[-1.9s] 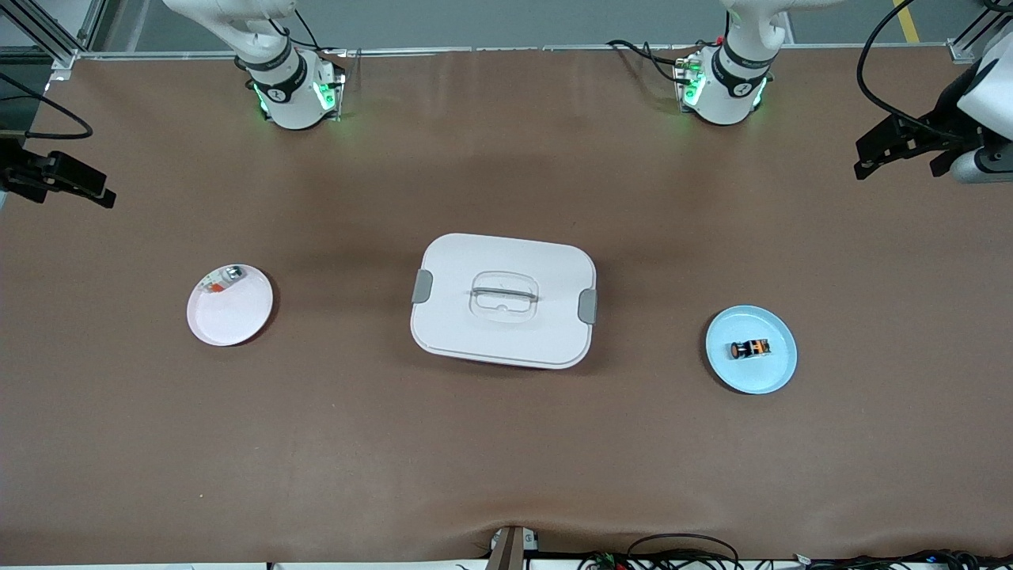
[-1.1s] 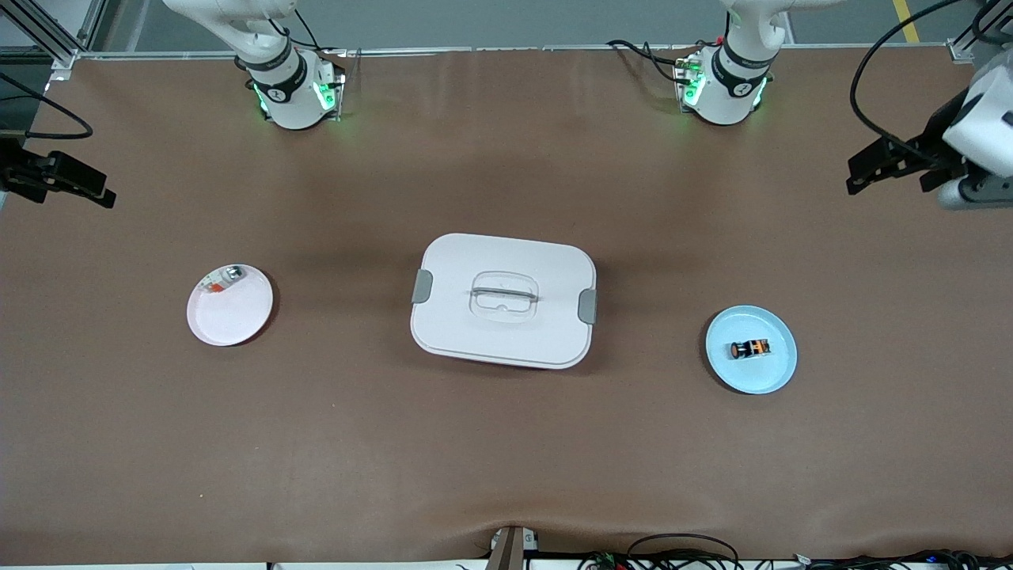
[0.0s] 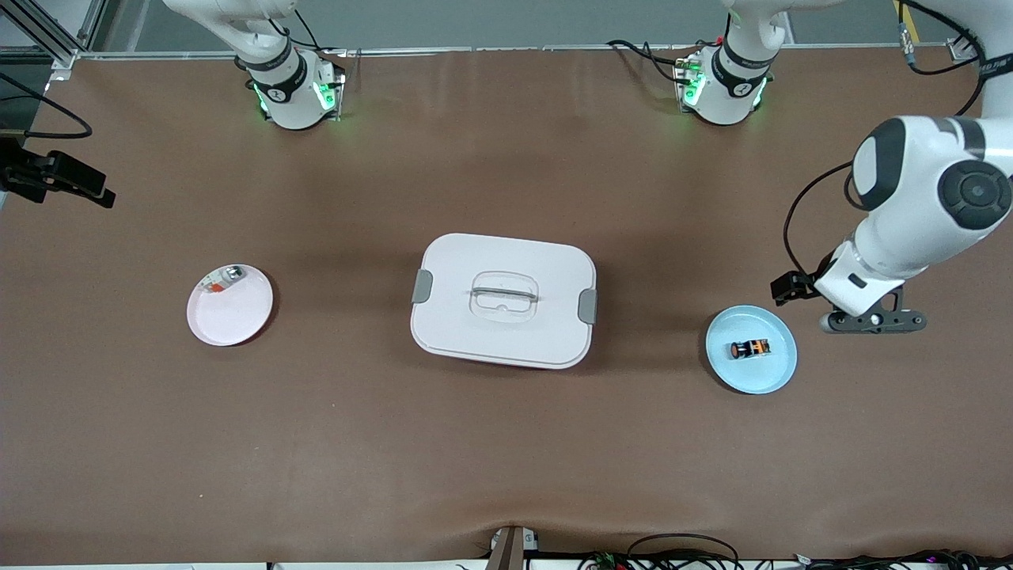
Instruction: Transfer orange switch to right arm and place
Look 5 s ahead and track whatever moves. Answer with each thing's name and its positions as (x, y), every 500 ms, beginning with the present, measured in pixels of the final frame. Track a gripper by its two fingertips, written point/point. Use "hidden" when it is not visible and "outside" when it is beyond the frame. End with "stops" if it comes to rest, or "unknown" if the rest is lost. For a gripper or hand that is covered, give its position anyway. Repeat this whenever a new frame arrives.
robot's left gripper: (780, 302)/(832, 302) (755, 333)/(801, 332) (740, 347)/(783, 343) (732, 350)/(773, 346) (732, 349)/(773, 345) (732, 350)/(773, 346) (731, 352)/(771, 348) (732, 352)/(769, 348) (734, 352)/(765, 349) (741, 355)/(772, 352) (724, 348)/(756, 342)

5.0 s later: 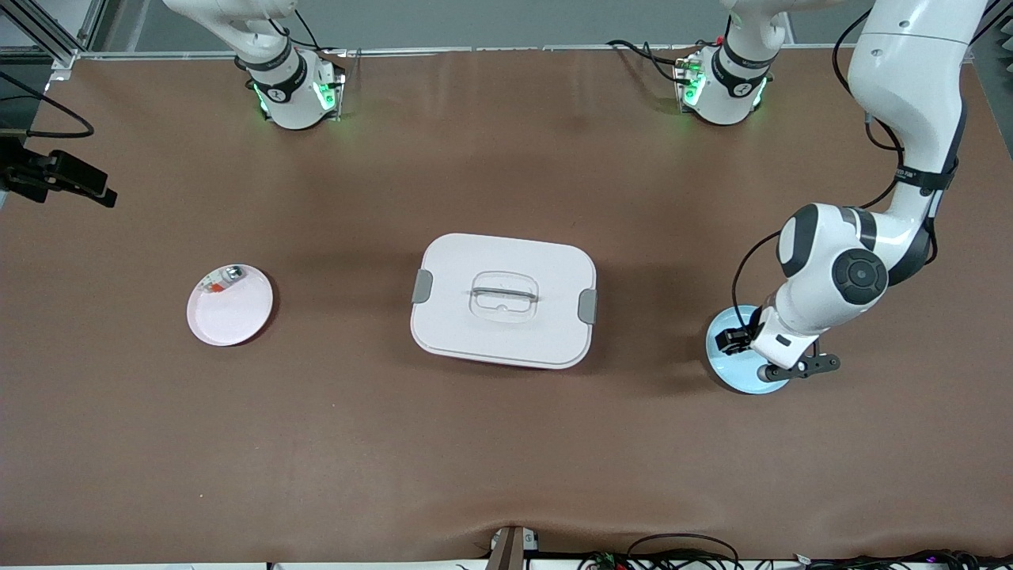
orange and black switch: (734, 339) (681, 311) (628, 284) (575, 256) (542, 239) (509, 221) (476, 203) (472, 200) (466, 197) stops
robot's left gripper: (724, 348)/(756, 342) (695, 336)/(727, 326) (627, 309)/(655, 294) (554, 266)/(580, 244) (502, 230)/(526, 202) (459, 217)/(482, 188) (456, 216)/(479, 187) (452, 213)/(474, 184) (447, 209)/(469, 179) stops
robot's right gripper: (48, 196)/(112, 200) (86, 198)/(151, 197) (176, 170)/(241, 175) (291, 139)/(353, 143) (366, 166)/(417, 168) (418, 162)/(463, 168) (426, 175)/(468, 180) (442, 174)/(484, 177) (440, 180)/(482, 183) stops

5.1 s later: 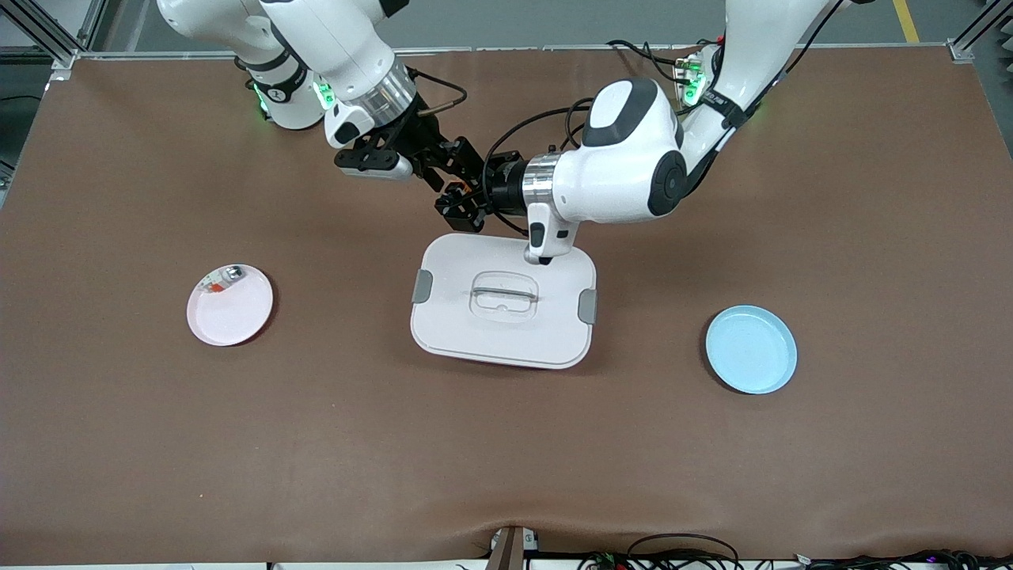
orange and black switch: (461, 195) (461, 195) (460, 194) (439, 182) (403, 166) (326, 169) (223, 194) (182, 233) (181, 269) (186, 294) (211, 299)
robot's left gripper: (439, 207)/(461, 178) (438, 208)/(460, 178) (439, 214)/(463, 176) (455, 236)/(481, 194) (547, 293)/(569, 249) (634, 307)/(674, 276) (705, 307)/(756, 281) (789, 282)/(851, 265) (814, 266)/(881, 253) (847, 237)/(918, 229) (859, 215)/(929, 211)
robot's right gripper: (441, 187)/(481, 191) (456, 193)/(474, 195) (455, 194)/(473, 196) (443, 180)/(463, 183) (411, 152)/(433, 152) (326, 156)/(349, 146) (210, 194)/(228, 175) (169, 245)/(182, 224) (167, 277)/(177, 258) (173, 307)/(181, 289) (202, 309)/(209, 291)

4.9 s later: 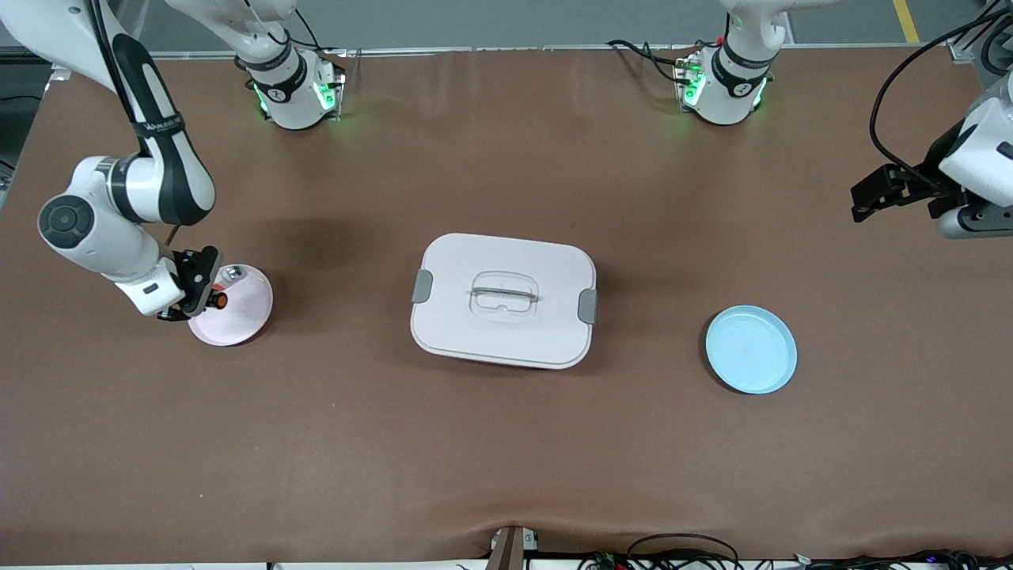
orange and black switch: (209, 299) (220, 300) (224, 306) stops
robot's left gripper: (857, 217)/(927, 213) (862, 209)/(933, 206) (860, 209)/(931, 206) (860, 208)/(930, 205) (860, 207)/(930, 205) (860, 207)/(930, 205) (860, 206)/(931, 204) (859, 202)/(931, 200) (861, 197)/(933, 195) (862, 189)/(934, 187) (862, 186)/(934, 183)
robot's right gripper: (199, 308)/(206, 291) (212, 310)/(218, 293) (214, 316)/(220, 300) (218, 316)/(224, 300) (221, 318)/(227, 302) (218, 323)/(228, 296) (201, 319)/(218, 281) (178, 302)/(214, 273) (172, 294)/(218, 283) (165, 282)/(211, 277) (139, 267)/(189, 264)

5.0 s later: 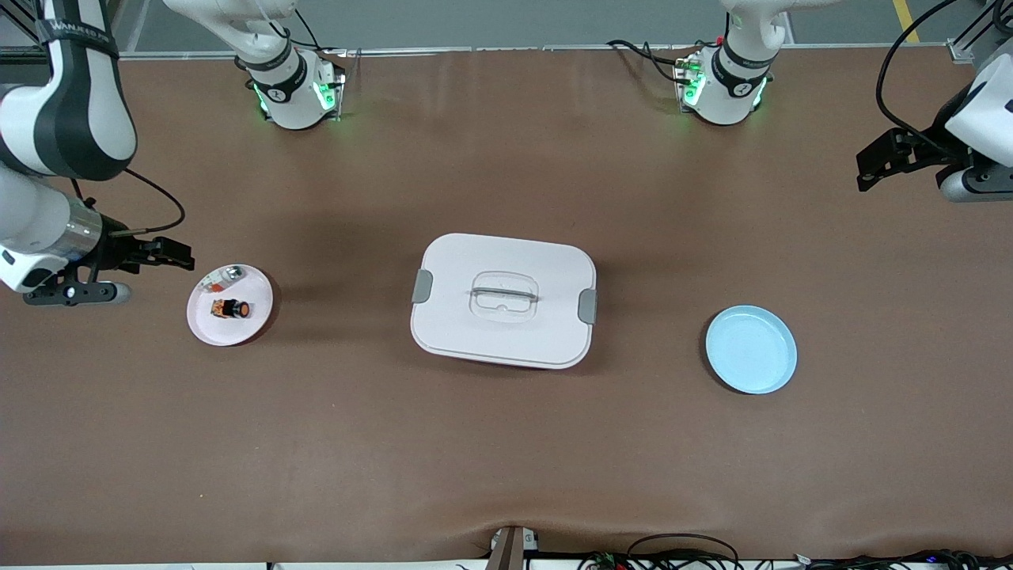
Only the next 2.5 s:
robot's right gripper: (139, 267)/(189, 264) (102, 246)/(159, 242) (70, 242)/(131, 238) (58, 238)/(121, 234) stops

